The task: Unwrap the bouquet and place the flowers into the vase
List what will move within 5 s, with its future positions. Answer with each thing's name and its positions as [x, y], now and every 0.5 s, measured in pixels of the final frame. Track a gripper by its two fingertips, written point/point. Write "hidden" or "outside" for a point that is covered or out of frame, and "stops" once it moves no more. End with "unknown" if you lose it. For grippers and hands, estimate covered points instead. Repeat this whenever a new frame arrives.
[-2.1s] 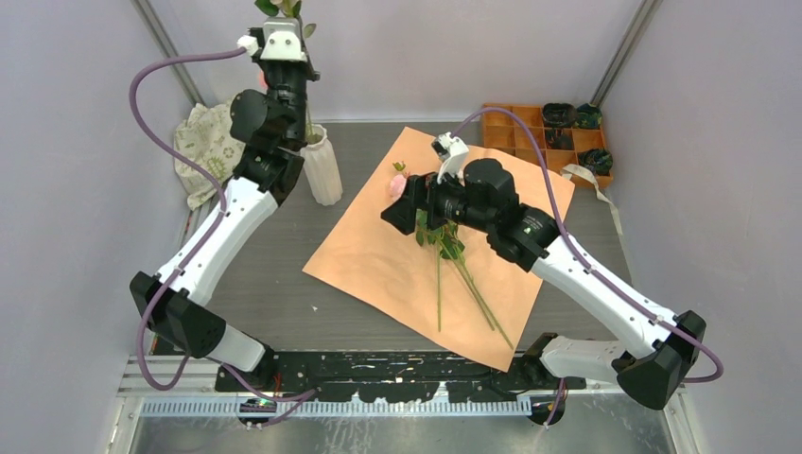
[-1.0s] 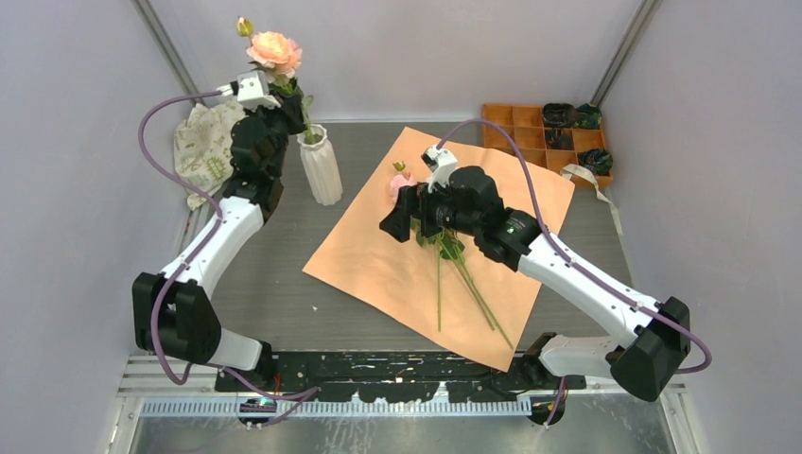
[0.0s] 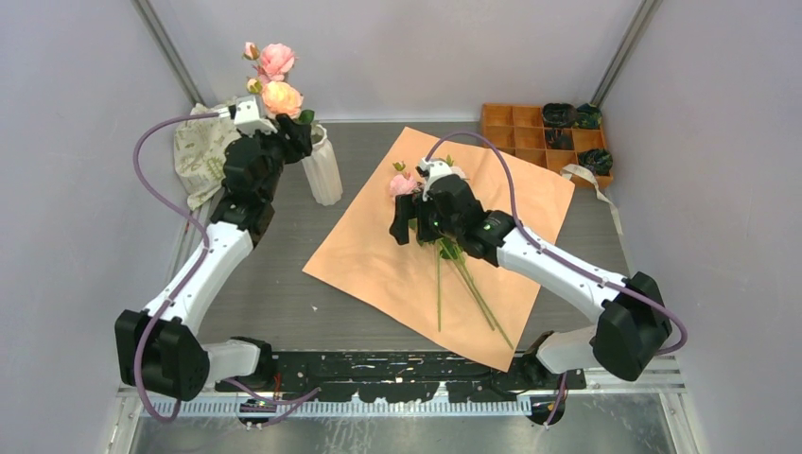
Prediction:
pink rose stem: [422, 235] [422, 235] [422, 235] [422, 235] [420, 212] [389, 94] [354, 58] [343, 39] [342, 43] [335, 47] [313, 61]
robot's left gripper: [285, 128]/[307, 124] [281, 150]/[301, 145] [286, 175]/[303, 169] [281, 186]/[298, 180] [279, 189]/[296, 184] [266, 182]/[284, 177] stops
robot's right gripper: [392, 229]/[425, 221] [403, 237]/[432, 231] [414, 237]/[440, 230] [422, 232]/[428, 231] [412, 204]/[415, 203] [381, 90]/[384, 90] [341, 36]/[344, 35] outside [335, 17]/[338, 16] [323, 42]/[326, 41] [301, 83]/[304, 82]

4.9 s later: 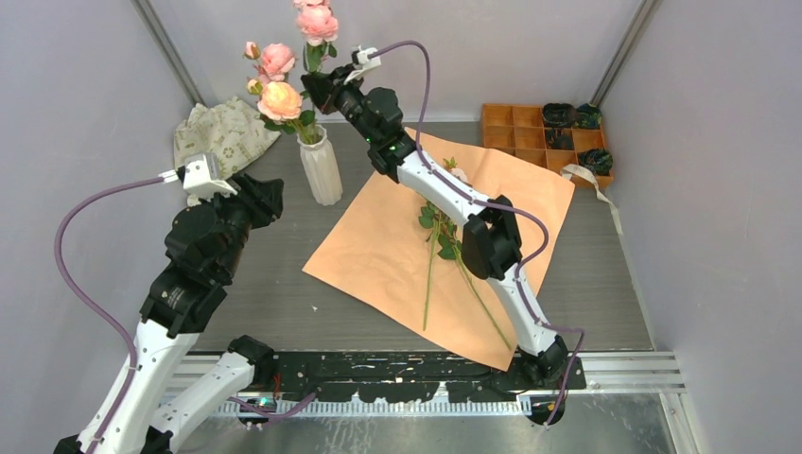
pale blush rose stem: [440, 231] [440, 231] [440, 231] [440, 230] [440, 228] [441, 227] [441, 223] [436, 222] [421, 200] [410, 165] [400, 130]
peach rose stem: [456, 253] [456, 253] [456, 253] [456, 253] [457, 252] [457, 251] [459, 249] [456, 248] [433, 232] [428, 228] [425, 226]
robot's right gripper: [302, 77]/[304, 76] [292, 108]/[318, 100] [305, 108]/[335, 99] [367, 120]/[406, 118] [414, 198]/[444, 197] [423, 226]/[439, 226] [427, 221]/[441, 221] [433, 225]/[434, 225] [420, 204]/[421, 204] [391, 127]/[391, 127] [391, 139]/[393, 139]

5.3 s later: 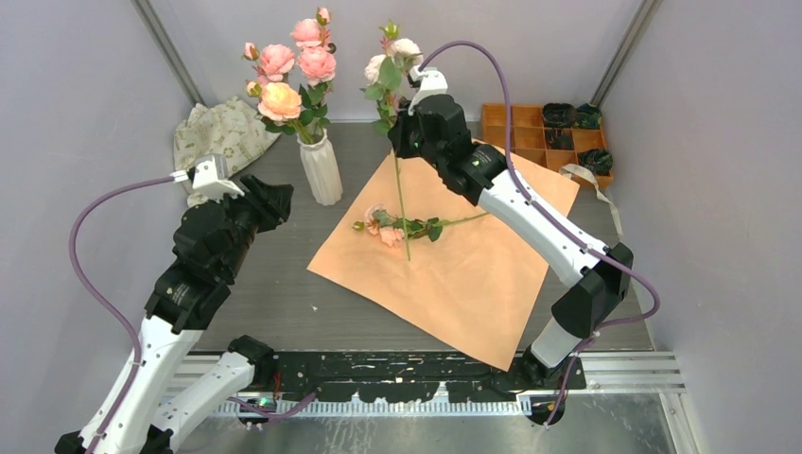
pale blush rose stem: [395, 110] [347, 69] [317, 48] [319, 36] [322, 48] [325, 64] [327, 79] [329, 90] stops
robot's right gripper: [390, 133]/[392, 133] [350, 64]/[352, 64] [300, 61]/[302, 60] [312, 28]/[314, 27] [314, 58]/[316, 57] [317, 96]/[318, 95] [305, 126]/[319, 121] [305, 143]/[335, 131] [347, 150]/[380, 140] [385, 208]/[410, 192] [401, 227]/[421, 209]

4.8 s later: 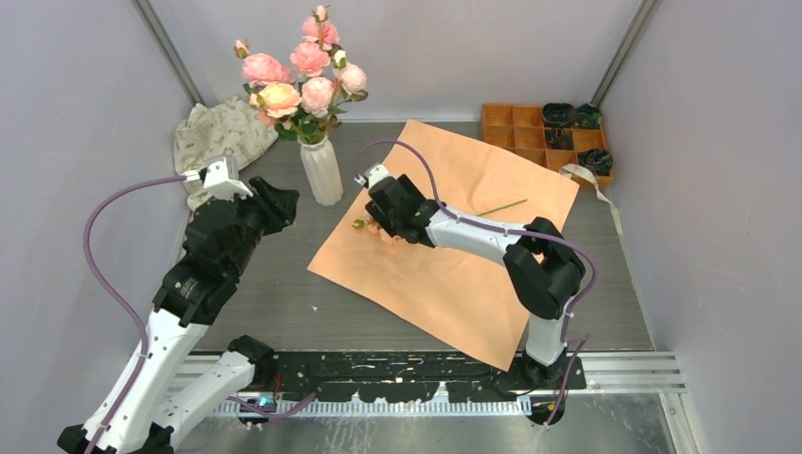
peach rose stem: [424, 225] [424, 225] [424, 227] [425, 231] [422, 252] [422, 253] [420, 257] [397, 217] [364, 151] [335, 93] [313, 50]
robot's right gripper: [395, 218]/[416, 201] [403, 238]/[422, 221] [406, 231]/[413, 225] [408, 222]/[409, 222] [401, 222]/[412, 211] [398, 239]/[409, 229] [397, 244]/[401, 240] [388, 228]/[388, 227] [357, 101]/[357, 100] [325, 53]/[326, 53] [319, 34]/[319, 34]

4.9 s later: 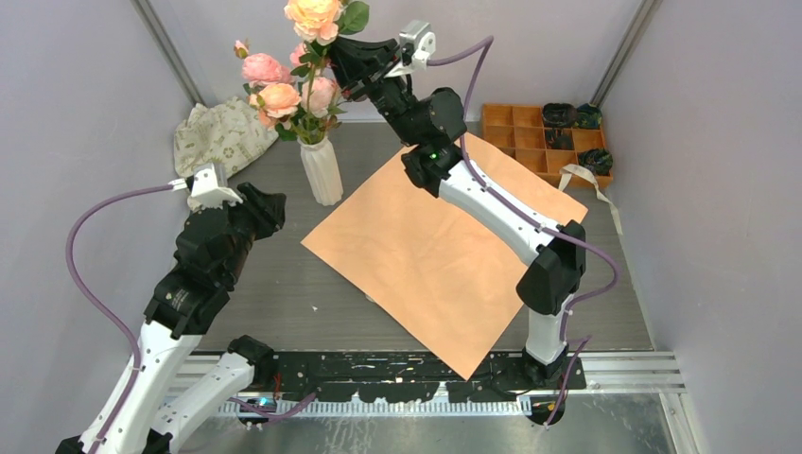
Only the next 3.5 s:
peach rose stem: [313, 50] [312, 58] [310, 70] [307, 85] [304, 90] [305, 103] [307, 117] [309, 132]
robot's right gripper: [319, 35]/[319, 34] [318, 48]/[318, 47] [312, 72]/[313, 72] [307, 102]/[308, 101] [306, 104]/[311, 102] [301, 122]/[320, 112] [308, 131]/[335, 119] [358, 154]/[394, 147]

